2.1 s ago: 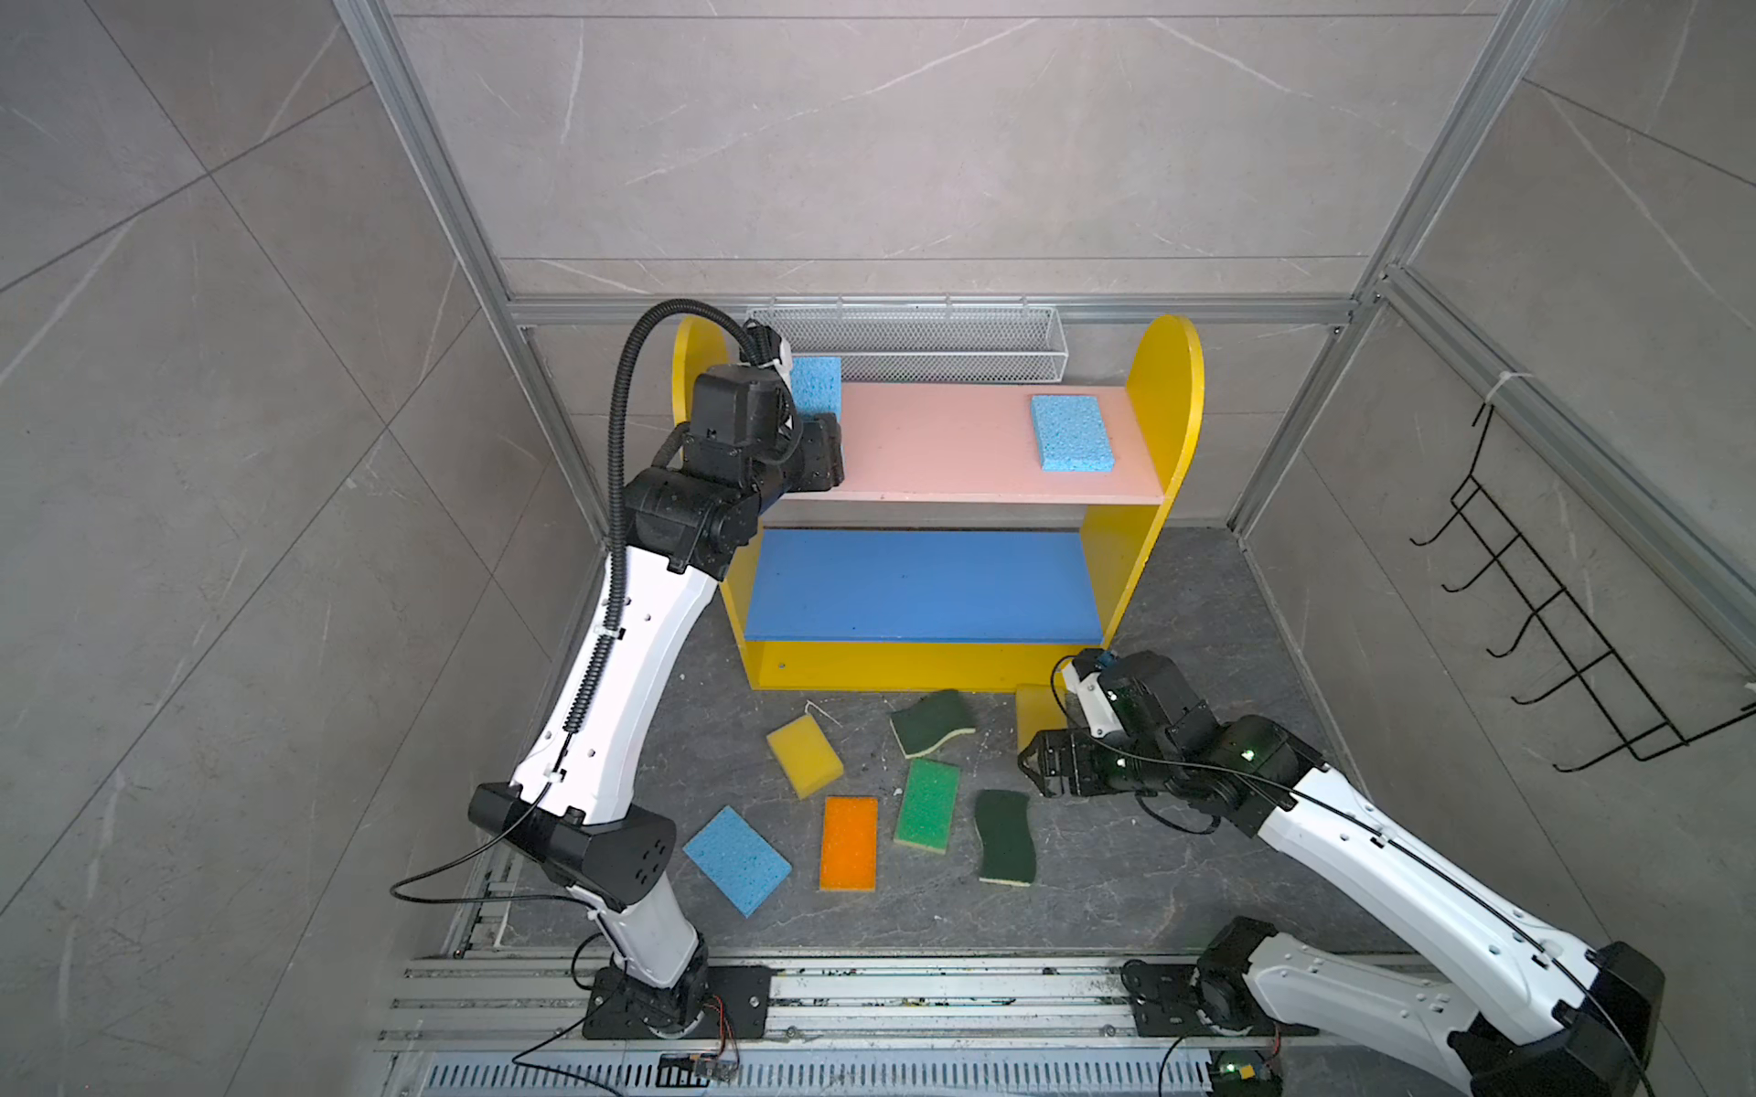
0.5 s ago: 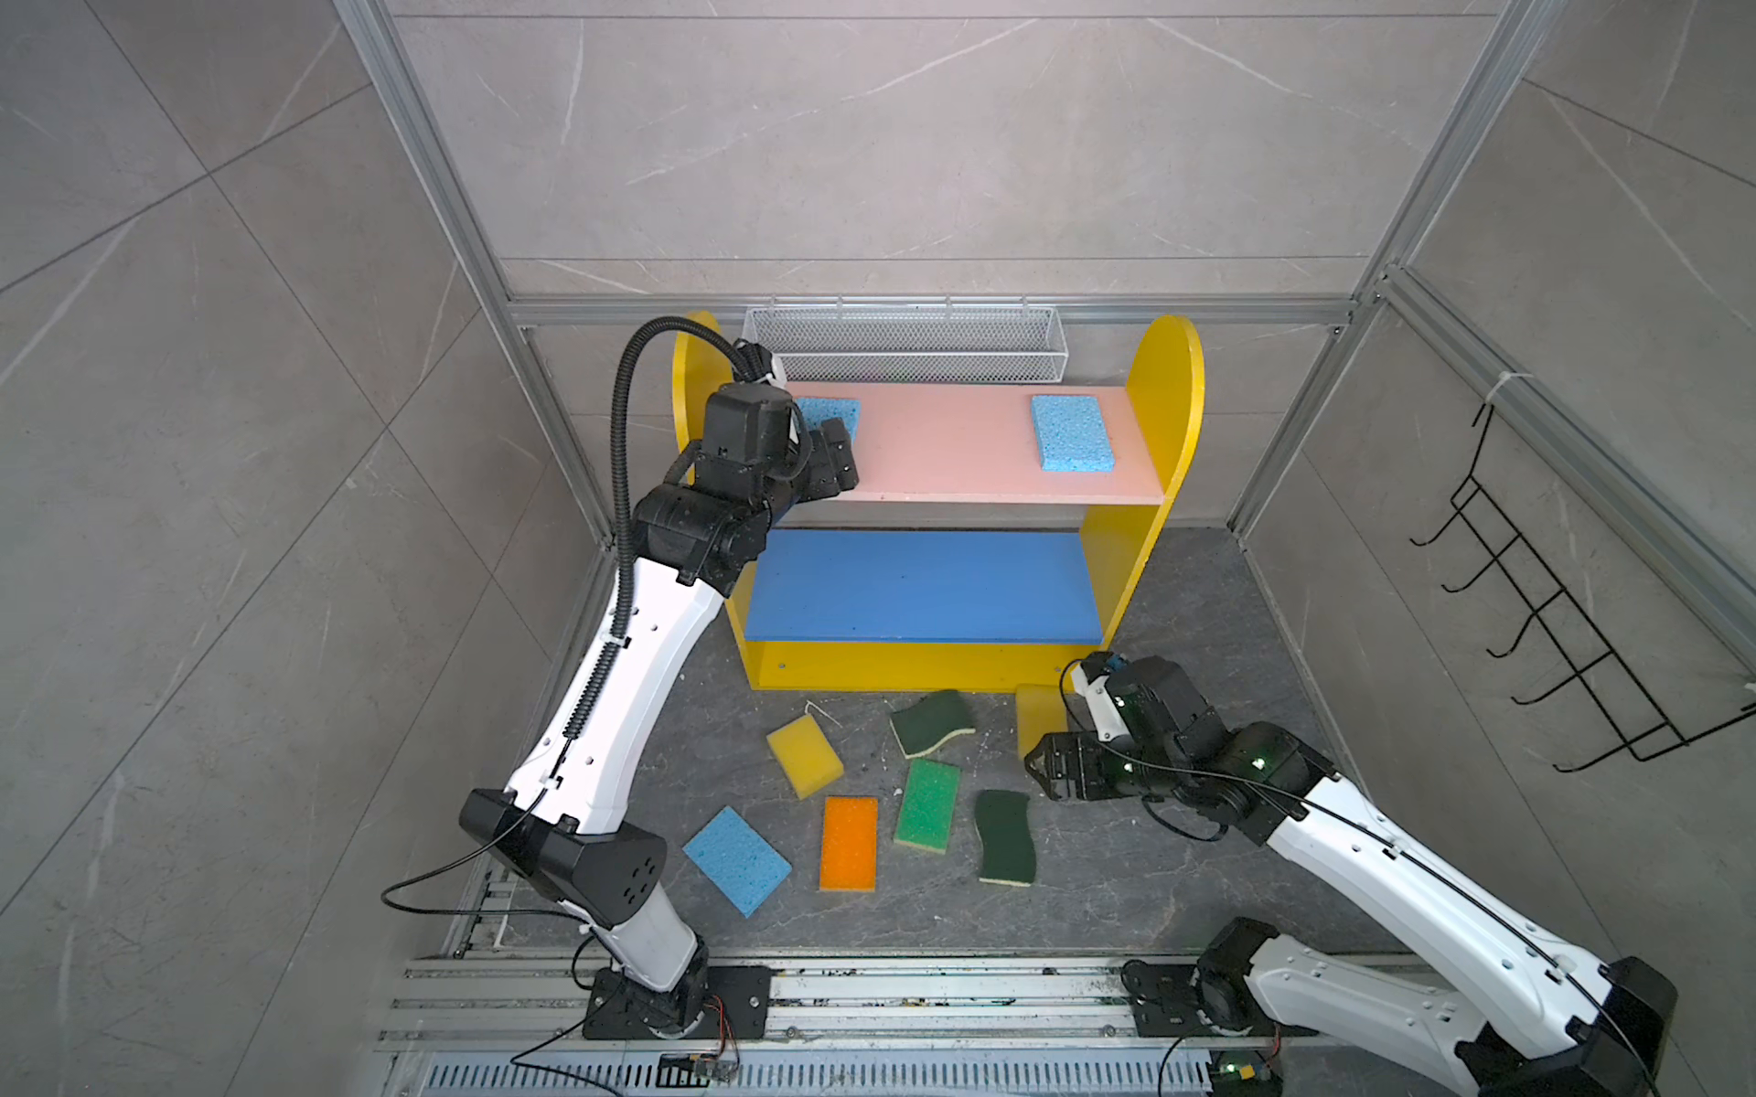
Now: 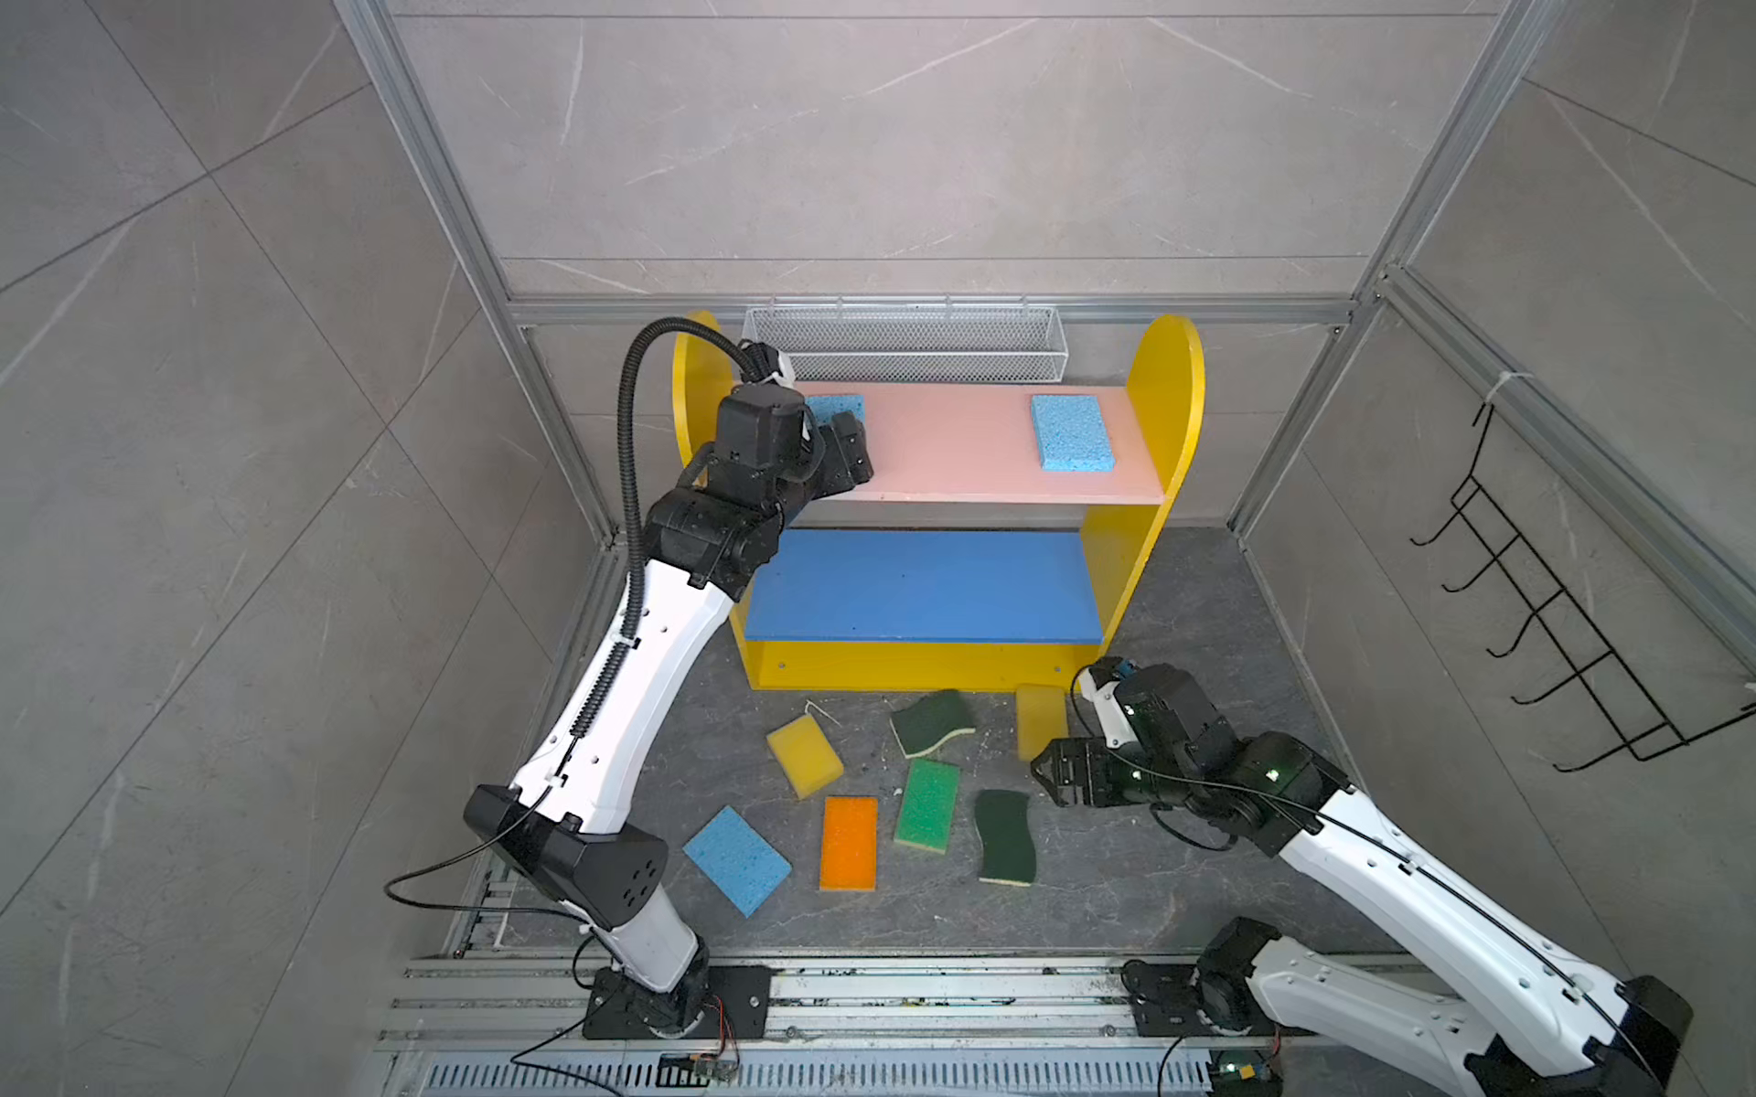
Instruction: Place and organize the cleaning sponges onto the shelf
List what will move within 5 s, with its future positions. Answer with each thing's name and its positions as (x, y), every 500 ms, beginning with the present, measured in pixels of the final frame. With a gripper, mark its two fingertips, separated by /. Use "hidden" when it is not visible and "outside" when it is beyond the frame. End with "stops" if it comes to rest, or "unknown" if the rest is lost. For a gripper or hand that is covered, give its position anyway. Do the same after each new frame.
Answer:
robot's left gripper: (804, 450)/(867, 432) (791, 462)/(858, 442) (804, 463)/(877, 450) (812, 462)/(889, 451) (820, 460)/(905, 451) (818, 456)/(897, 444) (812, 457)/(878, 448) (792, 457)/(853, 450) (774, 459)/(850, 452) (769, 469)/(848, 463) (761, 502)/(844, 502)

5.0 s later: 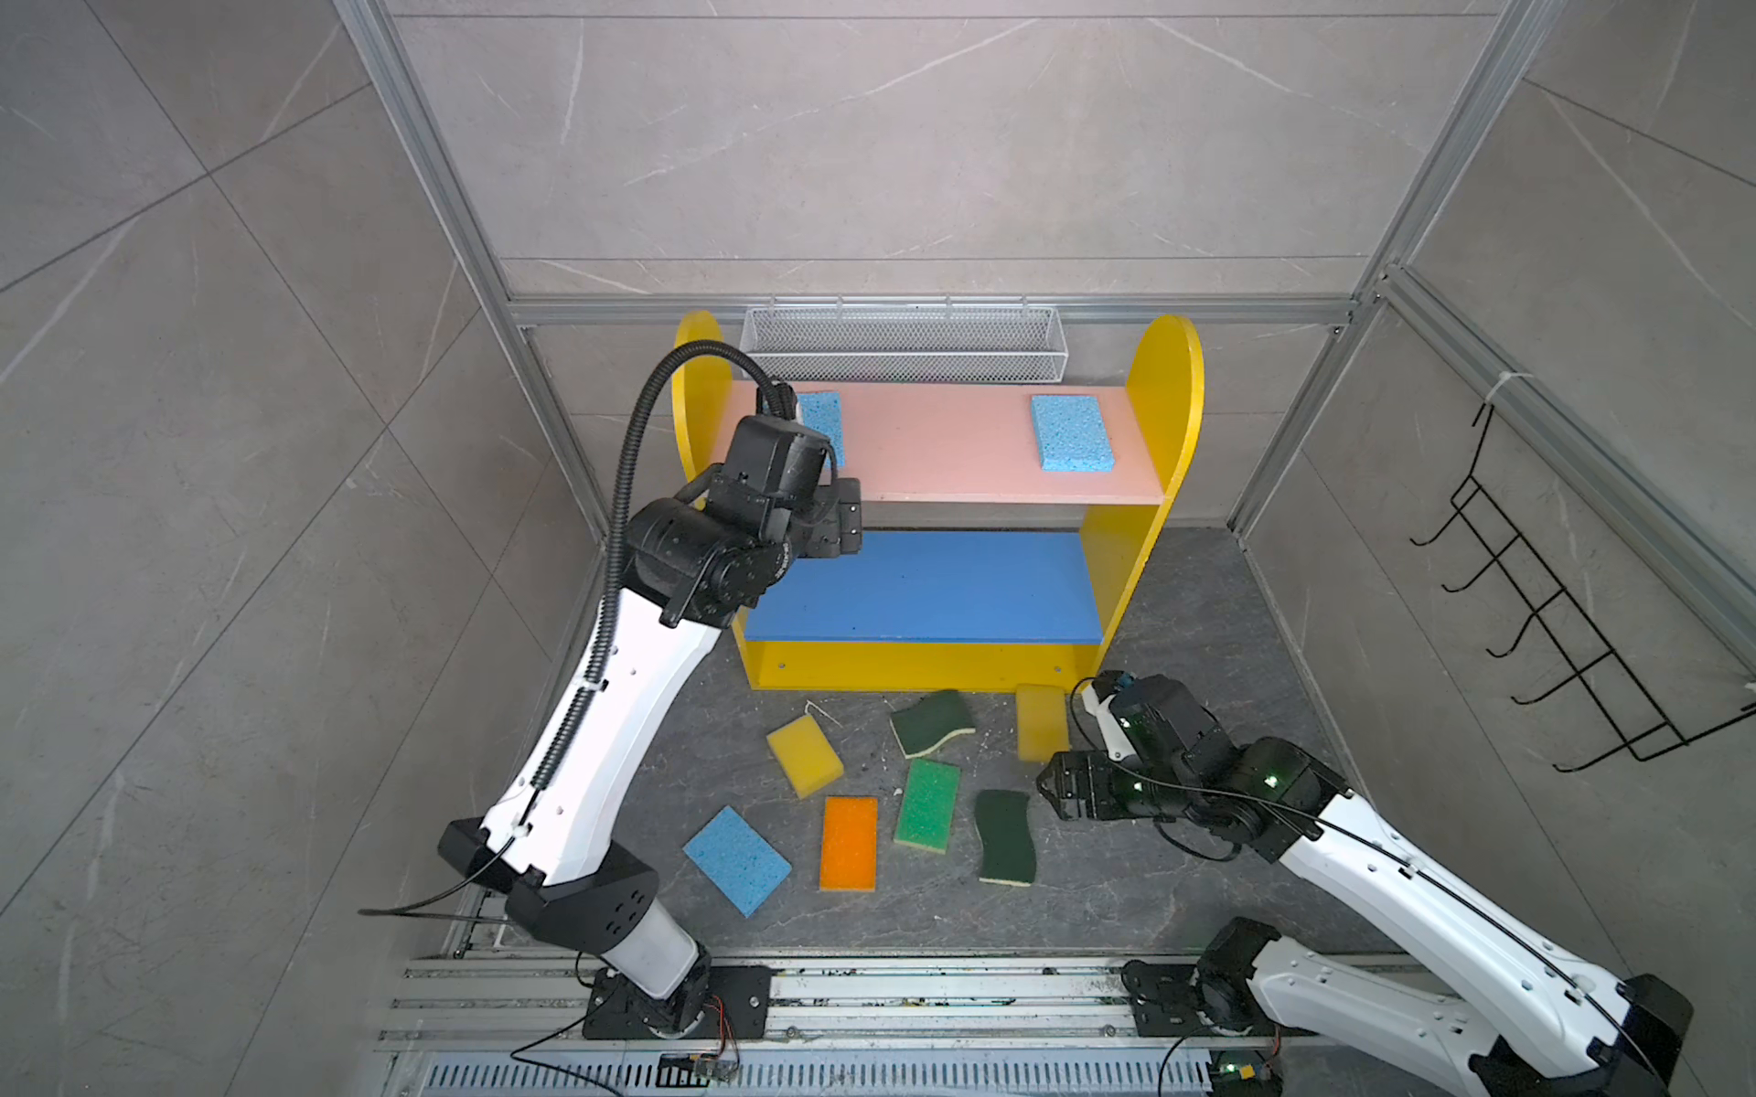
robot's left gripper: (761, 502)/(844, 502) (629, 644)/(723, 636) (662, 803)/(743, 774) (703, 871)/(773, 827) (723, 896)/(786, 846) (721, 907)/(782, 856) (724, 912)/(784, 859) (732, 911)/(790, 860) (732, 908)/(776, 870) (725, 828)/(774, 801) (756, 715)/(817, 706)
robot's right gripper: (1039, 784)/(1103, 781) (1036, 787)/(1099, 782) (1016, 793)/(1079, 786) (1010, 795)/(1072, 786) (1006, 796)/(1068, 783) (1002, 797)/(1064, 783) (999, 799)/(1062, 784) (999, 799)/(1062, 784) (999, 799)/(1061, 783) (1003, 797)/(1065, 780) (1026, 755)/(1092, 732)

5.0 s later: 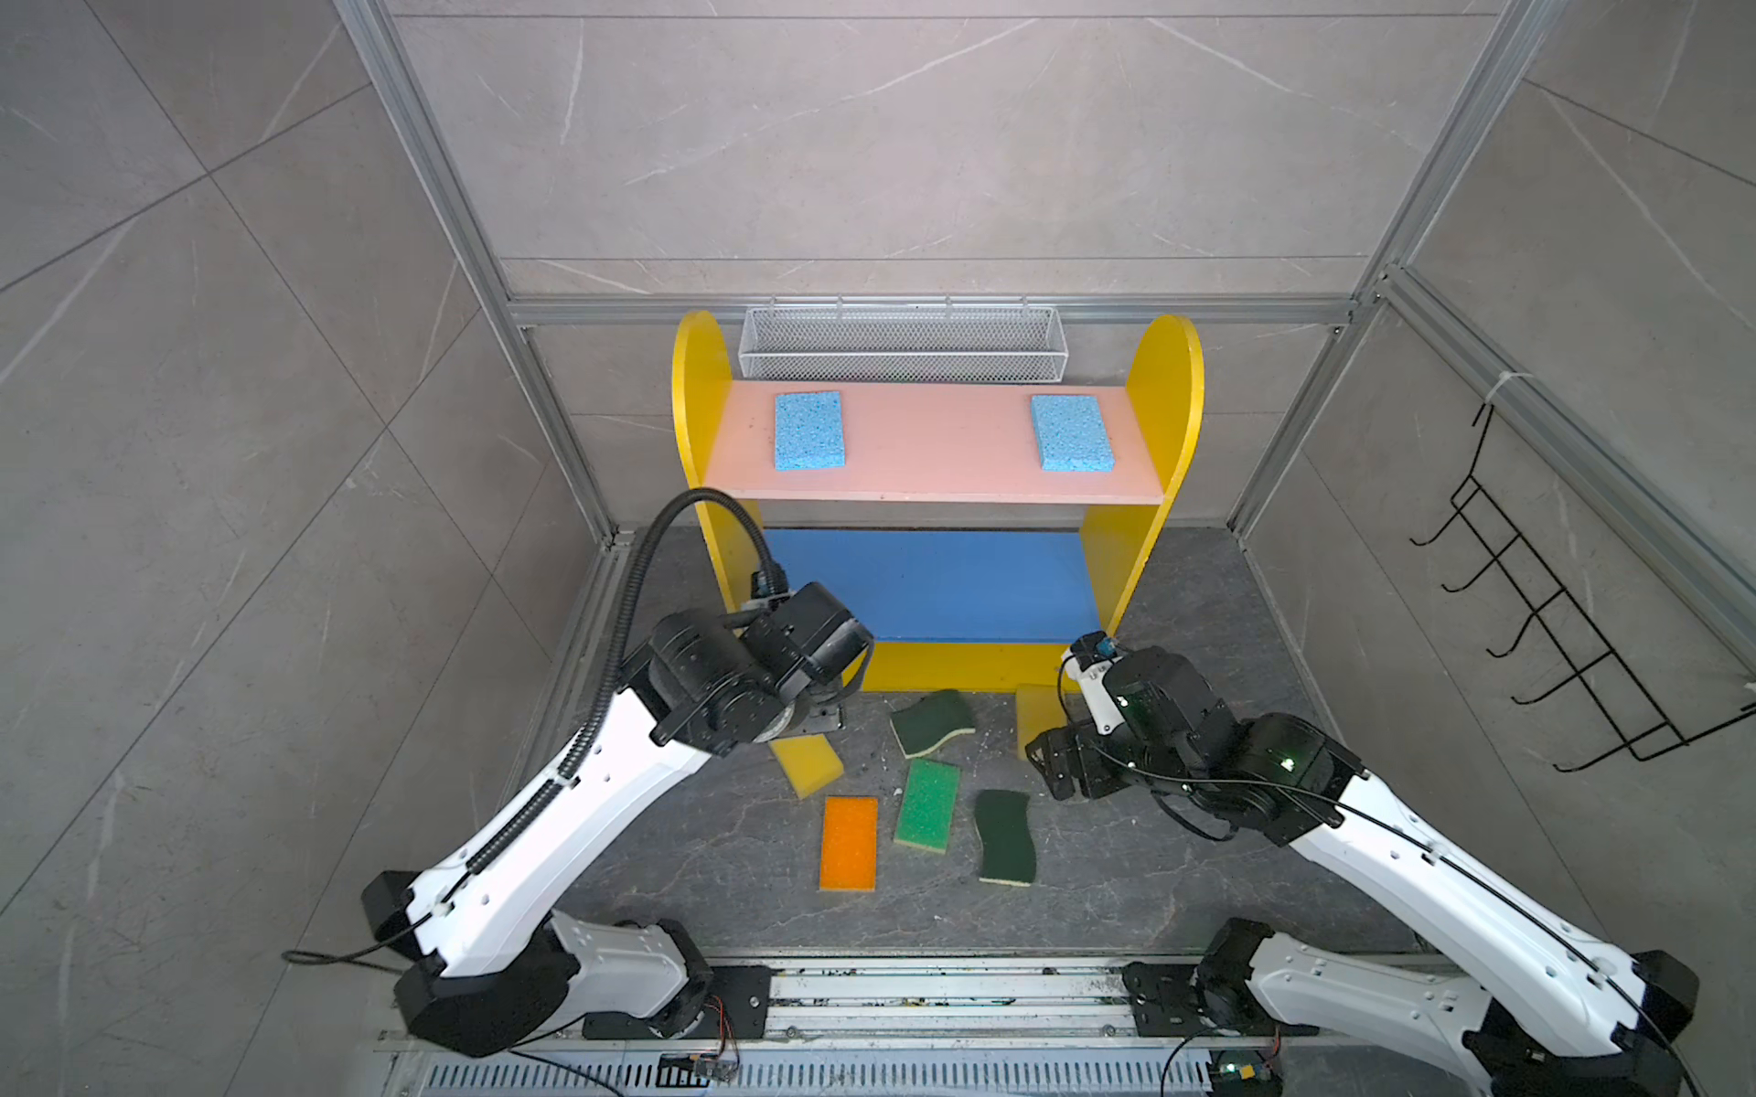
blue sponge: hidden (897, 519) (931, 431) (924, 396) (943, 413) (952, 433) stops
robot's left gripper: (765, 705)/(825, 697) (869, 570)/(931, 578) (887, 473)/(954, 482) (909, 452)/(969, 455) (912, 454)/(976, 454) (911, 454)/(980, 453) (920, 459)/(989, 458) (901, 469)/(974, 468) (824, 512)/(899, 517) (783, 561)/(855, 570) (730, 569)/(805, 573)
robot's right gripper: (1028, 752)/(1095, 729) (1052, 751)/(1121, 726) (1064, 753)/(1133, 727) (1065, 757)/(1134, 732) (1064, 761)/(1133, 736) (1070, 764)/(1139, 738) (1074, 752)/(1140, 727) (1059, 660)/(1104, 643) (1002, 521)/(1032, 515) (986, 442)/(1004, 440) (993, 415)/(1008, 414)

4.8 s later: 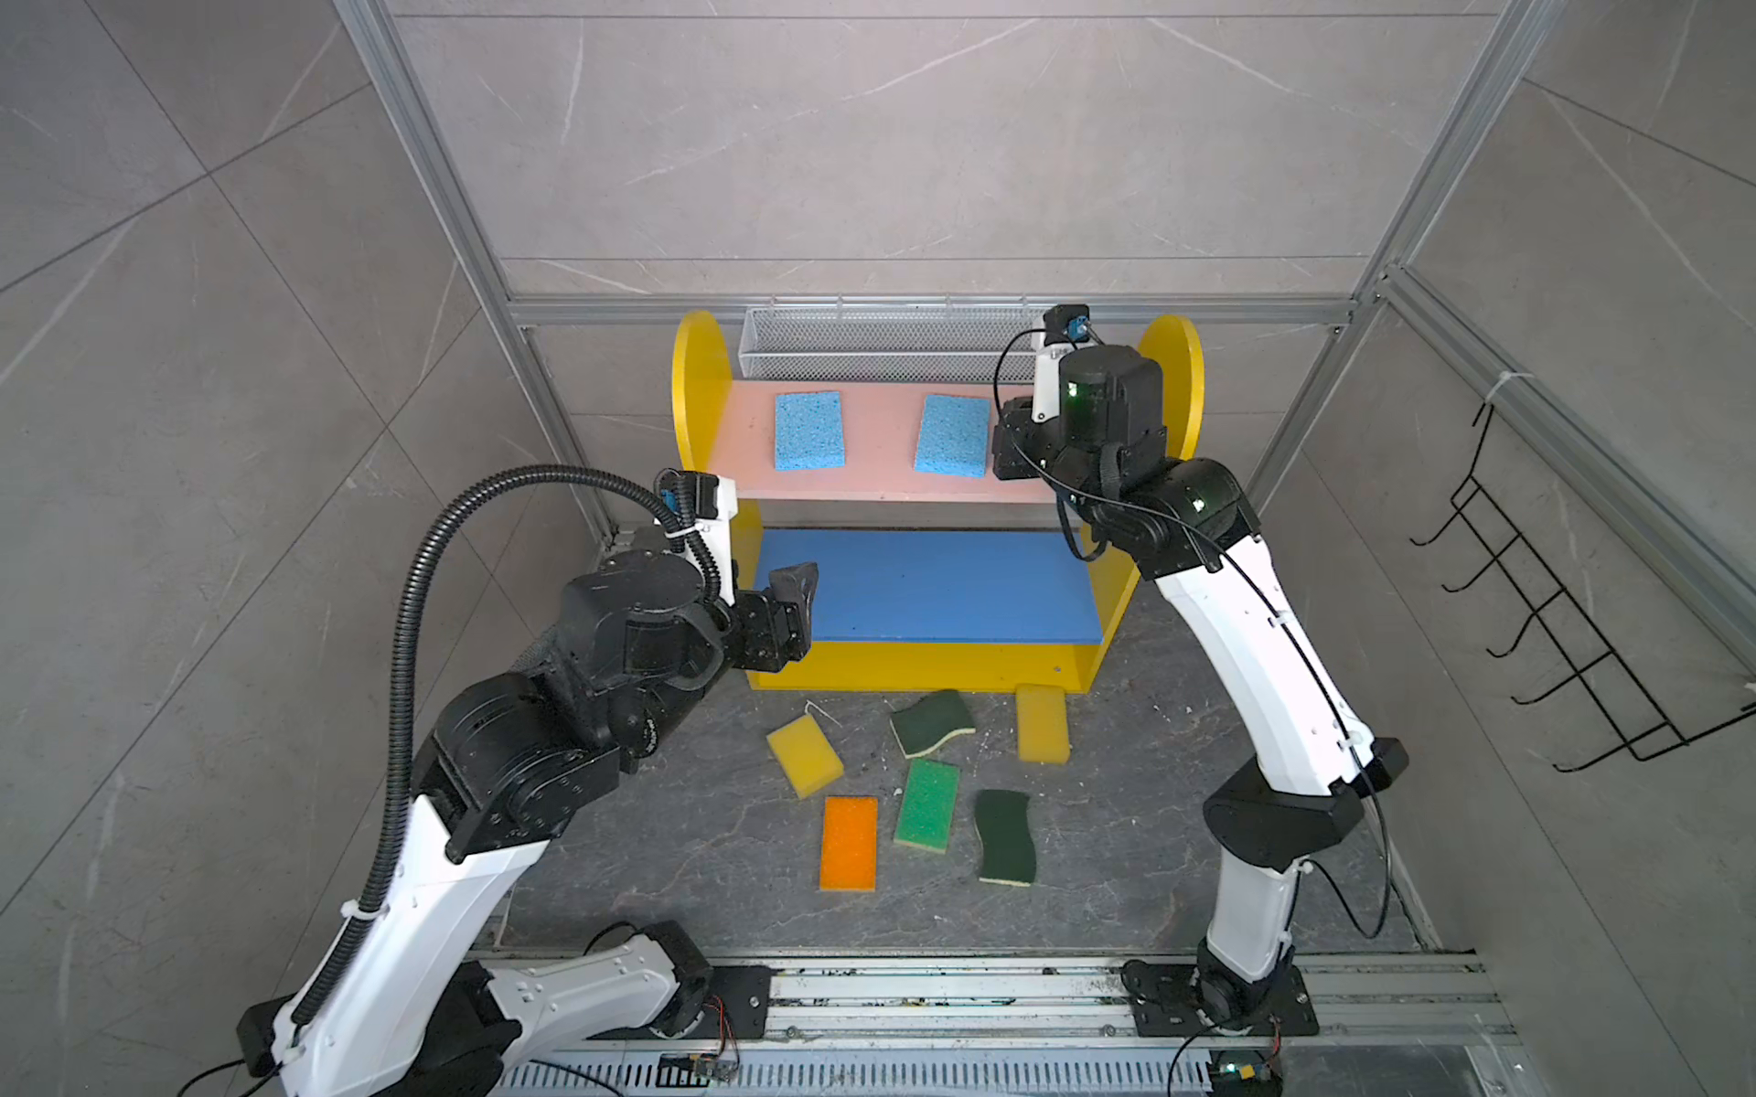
robot's left gripper: (743, 567)/(817, 572) (729, 571)/(804, 575) (721, 576)/(796, 580) (710, 582)/(785, 585) stops
robot's right gripper: (1003, 407)/(1019, 407) (992, 426)/(1007, 424) (990, 432)/(1003, 430) (983, 438)/(997, 436) (976, 435)/(997, 433) (966, 429)/(999, 426) (968, 432)/(1012, 426) (982, 407)/(1017, 401) (928, 453)/(957, 446) (934, 458)/(963, 452) (946, 456)/(976, 450)

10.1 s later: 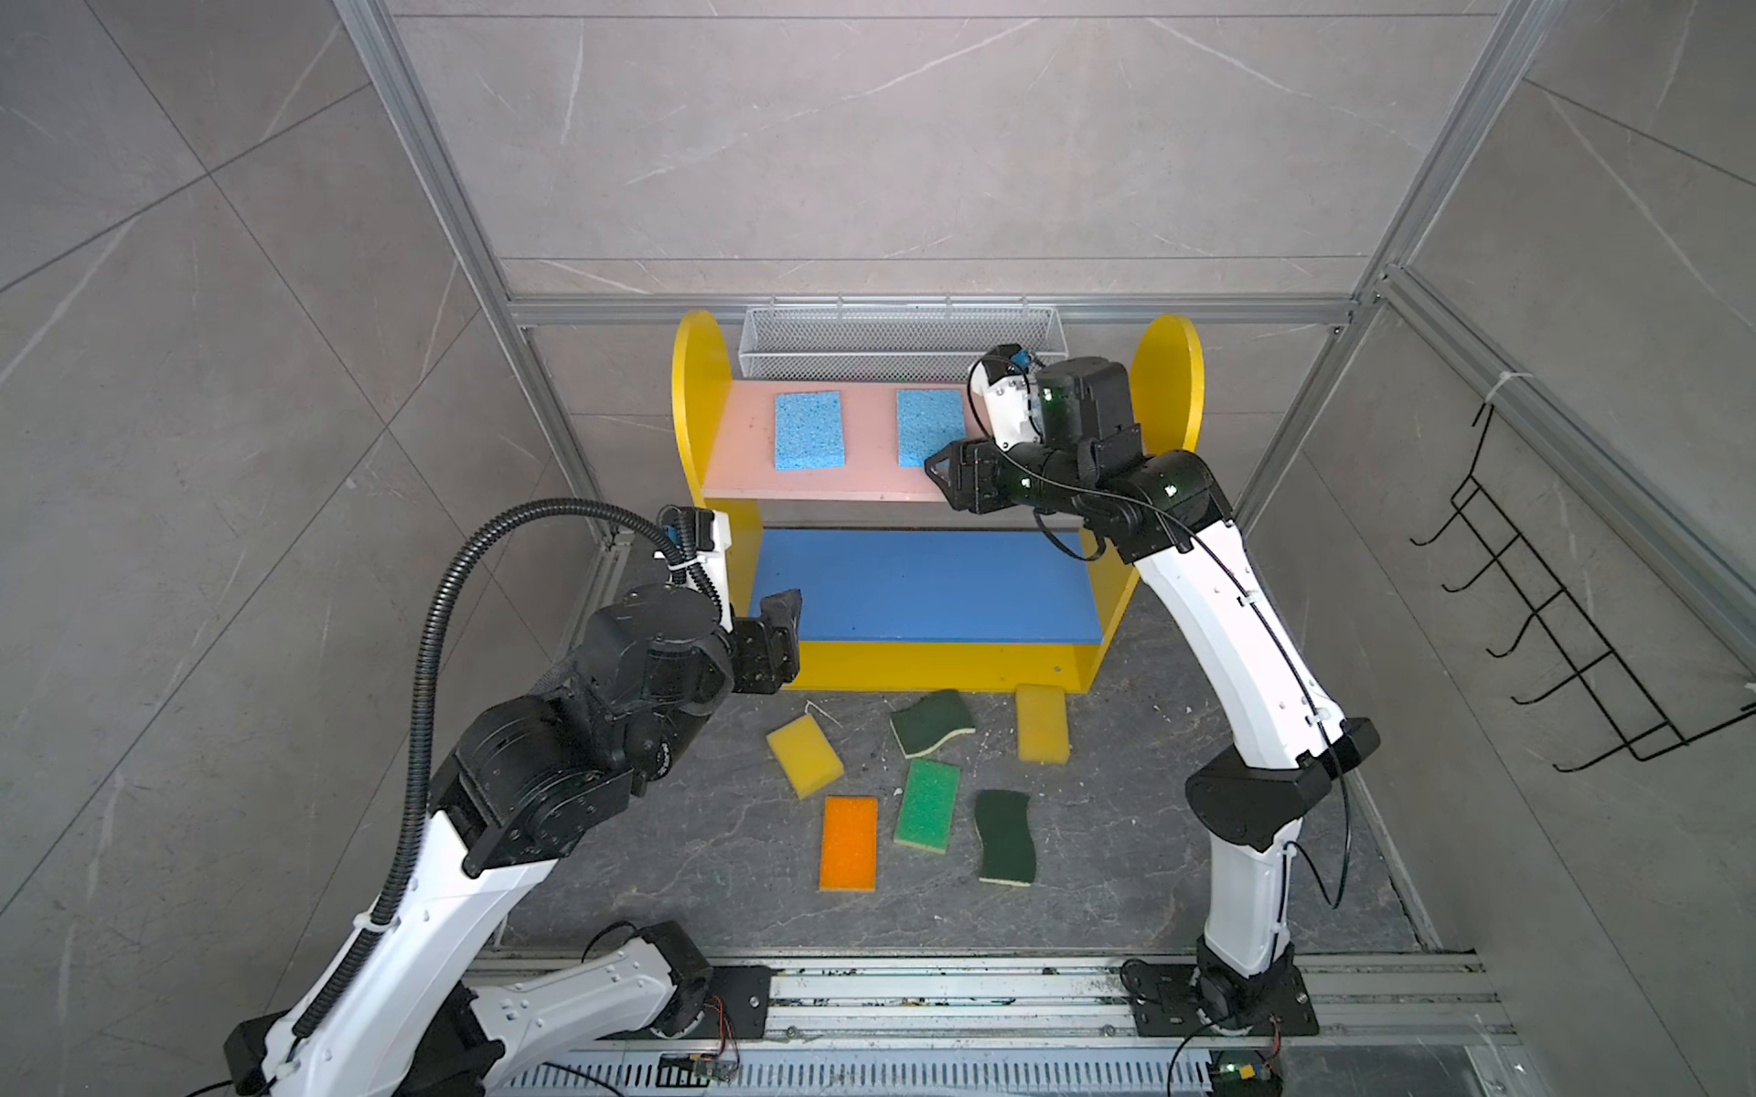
robot's left gripper: (732, 596)/(801, 598) (728, 599)/(797, 601) (680, 645)/(756, 640) (726, 766)/(794, 763) (750, 815)/(813, 800) (763, 811)/(828, 792) (794, 778)/(856, 760) (778, 786)/(842, 766) stops
robot's right gripper: (926, 466)/(967, 457) (933, 468)/(976, 459) (1015, 500)/(1067, 483) (1059, 724)/(1128, 710) (1070, 767)/(1142, 770) (1078, 786)/(1148, 798) stops

